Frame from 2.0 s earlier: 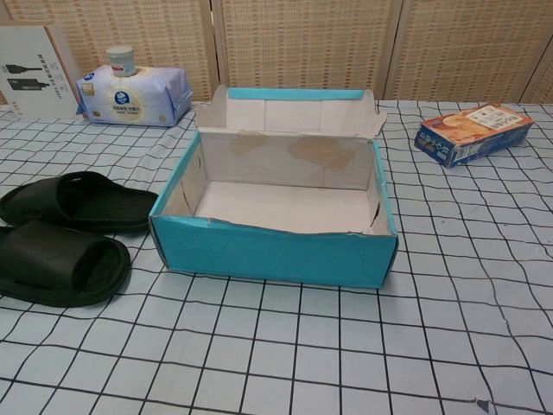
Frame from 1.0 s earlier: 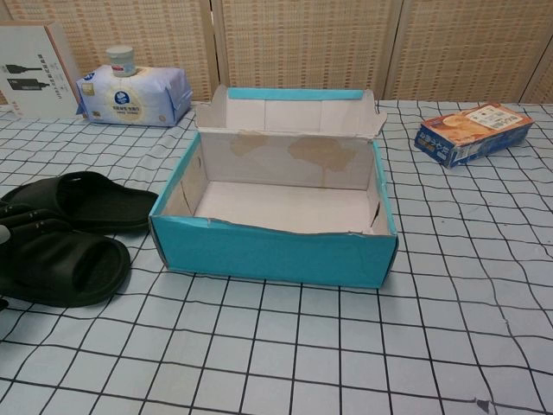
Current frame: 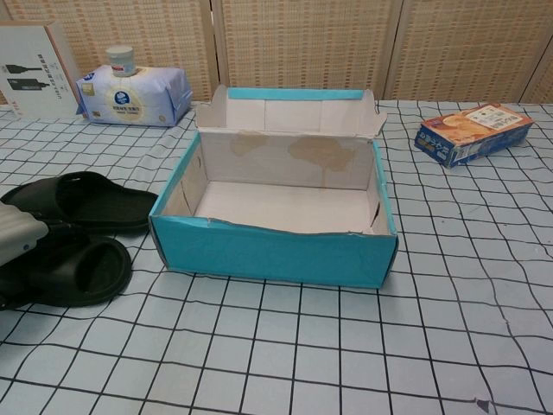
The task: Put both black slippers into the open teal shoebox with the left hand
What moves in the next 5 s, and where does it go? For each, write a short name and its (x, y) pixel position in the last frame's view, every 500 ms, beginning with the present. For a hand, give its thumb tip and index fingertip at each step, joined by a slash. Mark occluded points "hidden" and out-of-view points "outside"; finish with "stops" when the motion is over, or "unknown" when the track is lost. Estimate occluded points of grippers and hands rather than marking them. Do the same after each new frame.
black slipper: (48, 265) (33, 232) (31, 175) (159, 159) (284, 159) (300, 170) (279, 184) (267, 206) (275, 209) (275, 197) (275, 197)
teal shoebox: (277, 194) (277, 194) (277, 194) (277, 194) (278, 194) (276, 193) (264, 192) (257, 191) (262, 195) stops
left robot hand: (31, 296)/(88, 237) (16, 261)/(71, 201) (17, 206)/(67, 142) (146, 191)/(205, 125) (269, 188)/(321, 126) (294, 193)/(337, 143) (275, 202)/(316, 162) (268, 220)/(305, 188) (273, 224)/(313, 193) (270, 211)/(327, 153) (243, 170)/(298, 107)

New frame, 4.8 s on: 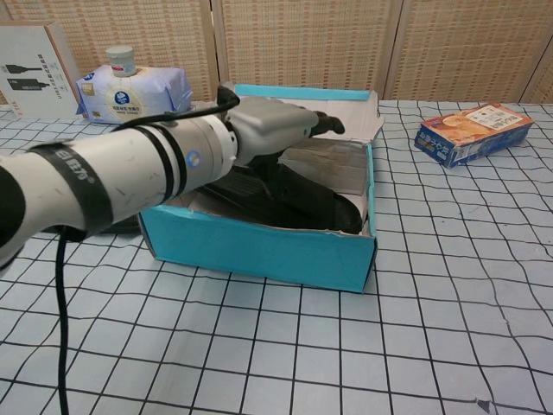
black slipper: (81, 204) (81, 204) (81, 204) (81, 204) (81, 204) (81, 204) (81, 204) (77, 189) (73, 130) (107, 112) (161, 133)
left robot hand: (280, 195)/(342, 132) (188, 133)/(231, 68) (115, 174)/(156, 115) (61, 203)/(100, 150) (39, 215)/(80, 165) (37, 225)/(86, 174) (43, 226)/(86, 176) (40, 210)/(78, 163) (22, 150)/(66, 102) (42, 137)/(101, 78) (94, 150)/(157, 92)

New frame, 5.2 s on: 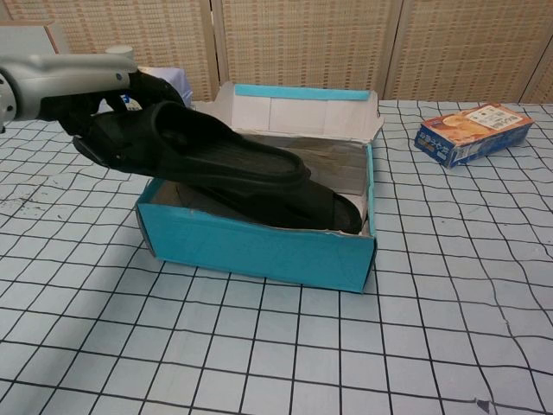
black slipper: (275, 197) (275, 197) (275, 197) (275, 197) (274, 197) (264, 198) (273, 200) (285, 198) (290, 197) stops
black slipper: (188, 151) (250, 175) (265, 168) (249, 188) (246, 207) (233, 218) (244, 216) (254, 214) stops
teal shoebox: (265, 193) (265, 193) (265, 193) (264, 193) (264, 195) (252, 194) (261, 196) (273, 194) (278, 193) stops
left robot hand: (123, 162)/(184, 108) (207, 186)/(237, 130) (227, 174)/(257, 127) (219, 189)/(246, 149) (221, 212)/(243, 174) (213, 223)/(233, 187) (226, 223)/(247, 184) (237, 196)/(267, 162) (241, 170)/(280, 136) (148, 232)/(208, 189) (149, 248)/(218, 178)

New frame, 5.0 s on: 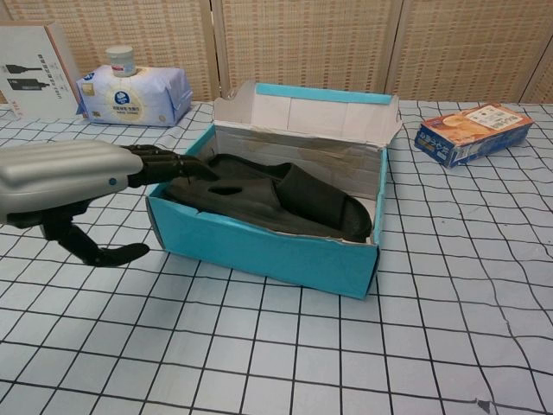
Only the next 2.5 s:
black slipper: (290, 197) (290, 197) (291, 197) (293, 190) stops
black slipper: (257, 213) (257, 213) (260, 214) (268, 213) (273, 207) (272, 206)
teal shoebox: (278, 193) (278, 193) (280, 194) (284, 188) (288, 183) (288, 183)
left robot hand: (149, 248)/(218, 178) (177, 260)/(244, 196) (189, 276)/(254, 218) (193, 285)/(257, 223) (183, 246)/(242, 176) (160, 199)/(216, 118)

